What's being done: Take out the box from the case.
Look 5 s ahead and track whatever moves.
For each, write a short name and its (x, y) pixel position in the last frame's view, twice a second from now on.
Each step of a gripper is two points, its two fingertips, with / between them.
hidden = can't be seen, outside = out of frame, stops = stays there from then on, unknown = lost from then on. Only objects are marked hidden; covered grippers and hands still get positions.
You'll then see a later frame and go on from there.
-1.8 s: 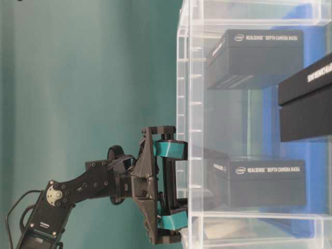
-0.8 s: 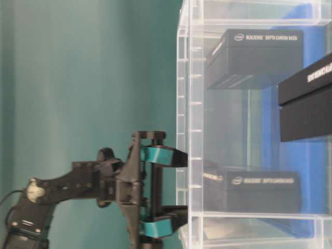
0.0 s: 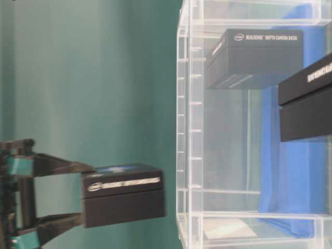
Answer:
black RealSense camera box: (123, 195) (101, 198) (99, 199) (100, 200) (101, 200) (101, 201) (104, 215) (100, 236) (94, 243) (137, 244) (195, 243)
robot's left gripper: (99, 208)/(95, 172) (74, 213)/(69, 176) (74, 213)/(70, 177) (76, 213)/(72, 178) (77, 213)/(72, 177) (74, 212)/(70, 175) (77, 229)/(74, 182) outside/(57, 216) outside/(43, 235) outside/(72, 231) outside

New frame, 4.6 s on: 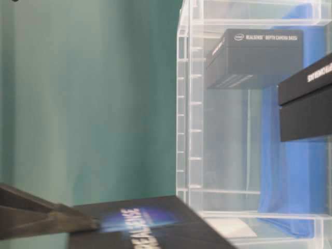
black RealSense camera box: (145, 244) (204, 243) (264, 242) (312, 241) (317, 241) stops
robot's left gripper: outside/(86, 232) outside outside outside/(316, 248) outside outside/(315, 234) outside/(129, 239) outside outside outside outside

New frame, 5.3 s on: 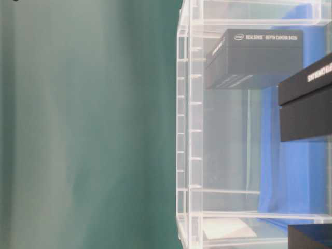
robot's right gripper: outside outside outside outside (142, 52)/outside (148, 93)/(158, 39) (148, 94)/(158, 39) (150, 95)/(160, 40) (154, 95)/(163, 40) (169, 93)/(175, 38) (181, 90)/(187, 37)

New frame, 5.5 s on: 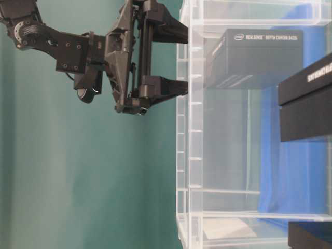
black RealSense camera box: (255, 60) (255, 60) (255, 61) (255, 60) (254, 60) (225, 57) (173, 49) (134, 45) (124, 45) stops
robot's right gripper: (197, 93)/(201, 40) (209, 94)/(213, 41) (220, 94)/(226, 41) (223, 88)/(227, 48) (223, 88)/(227, 49) (199, 88)/(202, 49) (141, 76)/(144, 34) (102, 73)/(106, 31) (97, 73)/(101, 32) stops

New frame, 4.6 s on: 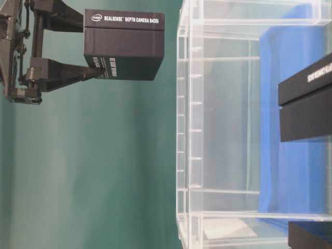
black RealSense camera box: (124, 45) (123, 42) (117, 34) (108, 14) (105, 6) (105, 3) (186, 2) (273, 1) (301, 1) (308, 1) (310, 1)
robot's right gripper: (97, 73)/(100, 32) (95, 73)/(98, 29) (84, 68)/(88, 18) (66, 41)/outside (48, 12)/outside (50, 4)/outside outside outside outside outside outside

